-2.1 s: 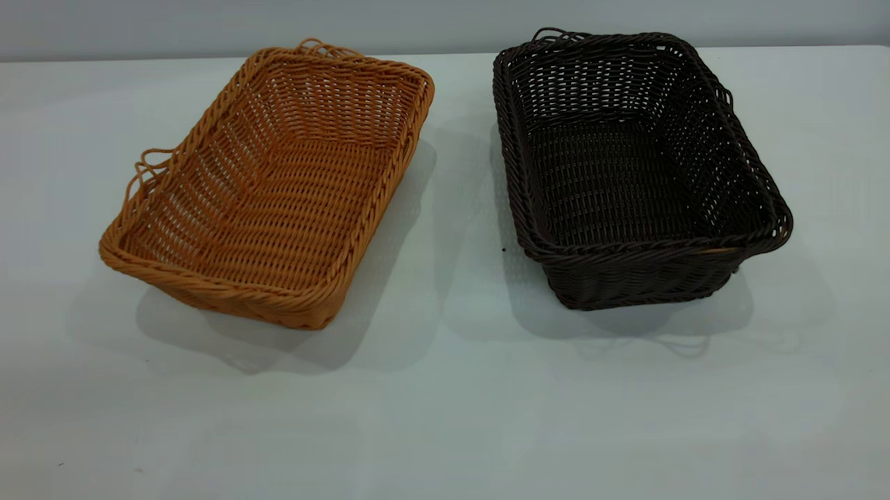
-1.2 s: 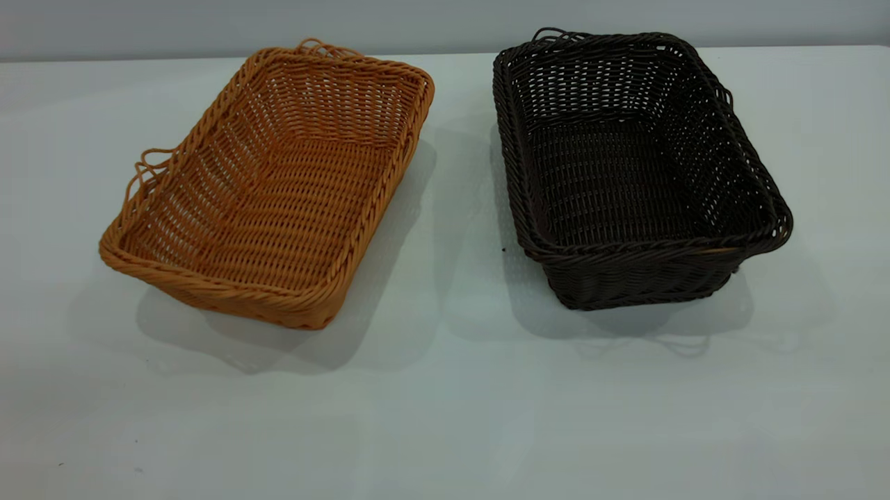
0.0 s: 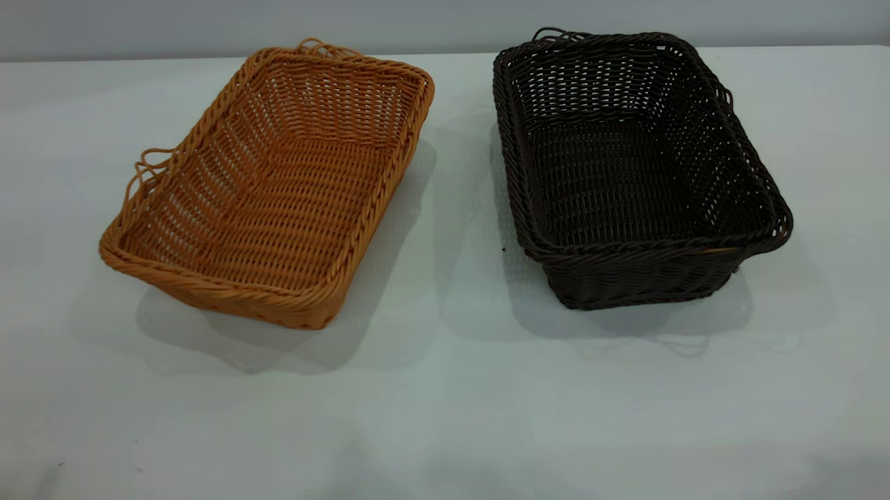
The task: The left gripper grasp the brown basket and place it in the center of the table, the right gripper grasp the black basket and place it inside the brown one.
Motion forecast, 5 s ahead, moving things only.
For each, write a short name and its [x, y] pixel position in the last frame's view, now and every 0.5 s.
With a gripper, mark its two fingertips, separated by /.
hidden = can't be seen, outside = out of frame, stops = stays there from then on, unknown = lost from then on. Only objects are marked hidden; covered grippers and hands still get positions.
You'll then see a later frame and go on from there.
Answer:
brown wicker basket: [273, 190] [273, 190] [273, 190] [273, 190] [273, 190] [273, 190] [273, 190] [273, 190] [280, 190] [364, 223] [404, 232]
black wicker basket: [634, 169] [634, 169] [634, 169] [634, 169] [634, 169] [634, 168] [634, 168] [631, 163] [615, 118] [708, 7] [701, 5]
robot's left gripper: outside outside outside outside outside [68, 40]/[126, 42] [176, 130]/[223, 134] [194, 186]/[224, 189] [218, 178]/[225, 181] [355, 160]/[356, 168] [419, 166]/[418, 174]
robot's right gripper: outside [603, 271]/[668, 276] [510, 234]/[556, 304] [549, 234]/[581, 294] [612, 254]/[642, 311] [612, 266]/[641, 322] [612, 266]/[639, 323] [617, 276]/[635, 314] [637, 214]/[642, 224] [748, 2]/[754, 13] outside/[759, 8]

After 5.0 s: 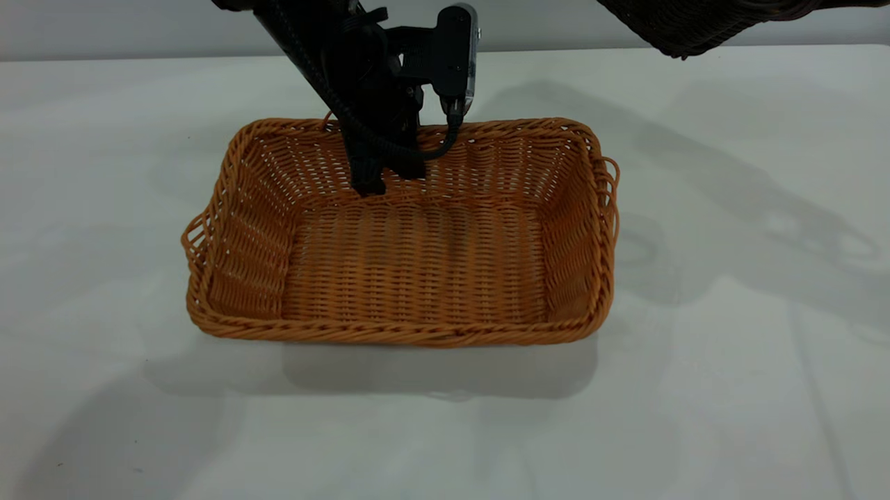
black wicker basket: [702, 6] [692, 3] hidden hidden [364, 146] [421, 168] [414, 193] stops
robot's left gripper: [419, 166]/[418, 174] [425, 157]/[428, 187] [431, 32]/[431, 68] outside outside outside outside outside outside outside outside
robot's right gripper: outside/[760, 7] outside outside outside/[677, 7] [556, 173]/[566, 175] [591, 194]/[601, 196] [557, 188]/[593, 197] [597, 47]/[659, 57] outside outside outside

